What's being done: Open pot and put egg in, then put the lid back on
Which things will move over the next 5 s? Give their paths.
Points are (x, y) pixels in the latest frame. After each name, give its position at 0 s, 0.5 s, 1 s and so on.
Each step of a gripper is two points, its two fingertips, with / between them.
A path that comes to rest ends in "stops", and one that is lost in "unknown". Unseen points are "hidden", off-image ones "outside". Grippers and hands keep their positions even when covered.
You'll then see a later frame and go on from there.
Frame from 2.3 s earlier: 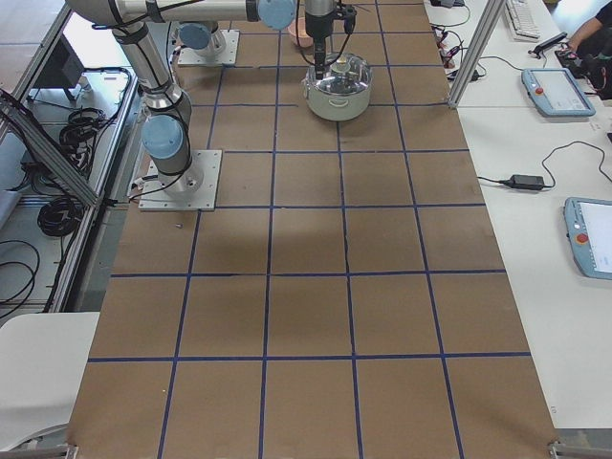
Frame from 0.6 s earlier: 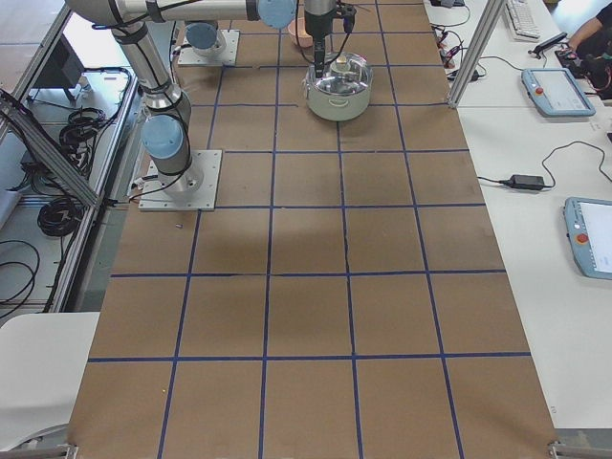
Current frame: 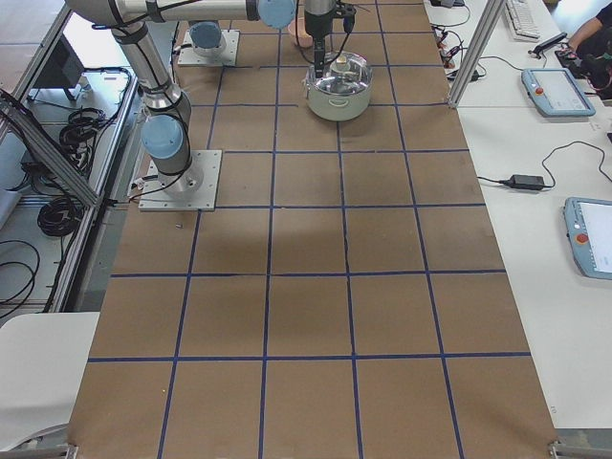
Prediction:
robot's left gripper: outside/(312, 10) (313, 5)/(311, 16) (313, 10)/(308, 22) (306, 15)/(302, 26) (305, 18)/(301, 29) (306, 25)/(301, 36) (307, 27)/(302, 37) (308, 28)/(302, 39) (309, 31)/(301, 41) stops
robot's right gripper: (319, 59)/(320, 77) (319, 59)/(320, 77) (319, 59)/(320, 77) (319, 59)/(320, 77) (320, 59)/(320, 77) (325, 53)/(325, 72) (337, 49)/(336, 68) (346, 48)/(344, 63) (348, 51)/(346, 66) (345, 56)/(343, 70) (342, 60)/(341, 71)

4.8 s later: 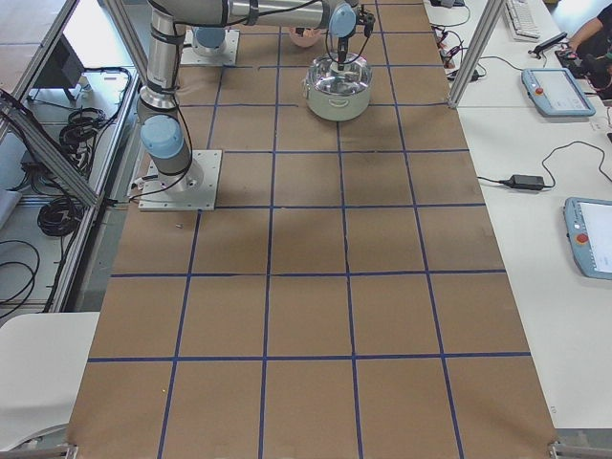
glass pot lid: (339, 72) (340, 70) (334, 69) (327, 67) (320, 66) stops
robot's left gripper: (308, 33)/(300, 43) (310, 33)/(303, 44) (310, 32)/(304, 43) (309, 34)/(303, 44) (308, 33)/(302, 44) (305, 34)/(299, 44) (304, 35)/(299, 44) (302, 39)/(299, 44) (301, 39)/(298, 44) (303, 35)/(300, 40) (311, 21)/(308, 26)
robot's right gripper: (342, 58)/(341, 71) (342, 61)/(341, 70) (338, 44)/(337, 53) (327, 48)/(326, 59) stops

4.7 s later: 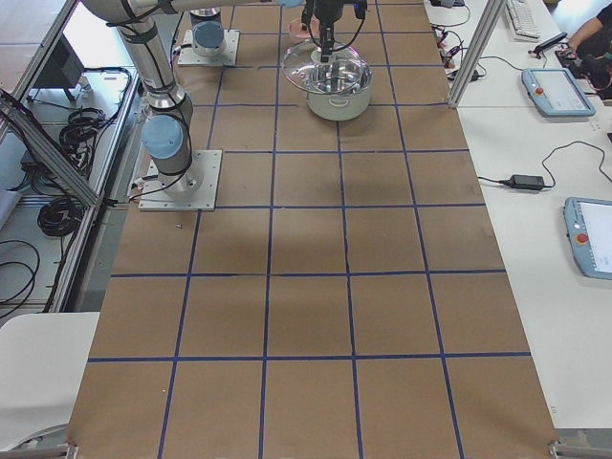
glass pot lid: (321, 67) (321, 67) (322, 67) (322, 67) (322, 67) (322, 67) (323, 67) (327, 63) (334, 62) (341, 62) (343, 64)
brown egg: (305, 27) hidden hidden hidden (344, 48) (342, 66) (342, 77) stops
robot's left gripper: (306, 29)/(303, 34) (315, 19)/(312, 24) (333, 15)/(331, 20) (345, 32)/(344, 37) (348, 51)/(347, 57) (344, 60)/(343, 67) (348, 39)/(345, 52) (332, 1)/(332, 12) outside outside outside
robot's right gripper: (323, 51)/(325, 62) (324, 50)/(325, 61) (323, 51)/(325, 62) (324, 51)/(325, 62) (324, 51)/(325, 62) (324, 51)/(325, 62) (324, 51)/(325, 62) (326, 48)/(328, 58) (342, 41)/(344, 50) (345, 47)/(347, 56) (343, 55)/(346, 63)

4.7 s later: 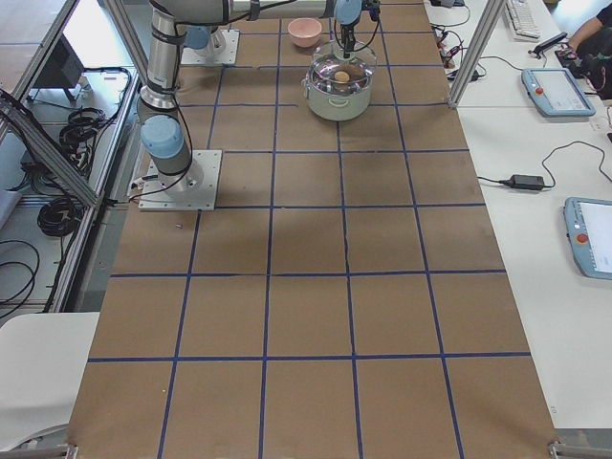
robot's right gripper: (345, 50)/(347, 59) (343, 57)/(345, 65) (341, 60)/(344, 68) (342, 60)/(344, 68) (339, 61)/(342, 69) (338, 62)/(341, 70) (340, 62)/(342, 71) (339, 56)/(344, 70) (331, 37)/(334, 54) (322, 40)/(323, 59) (328, 38)/(329, 58)

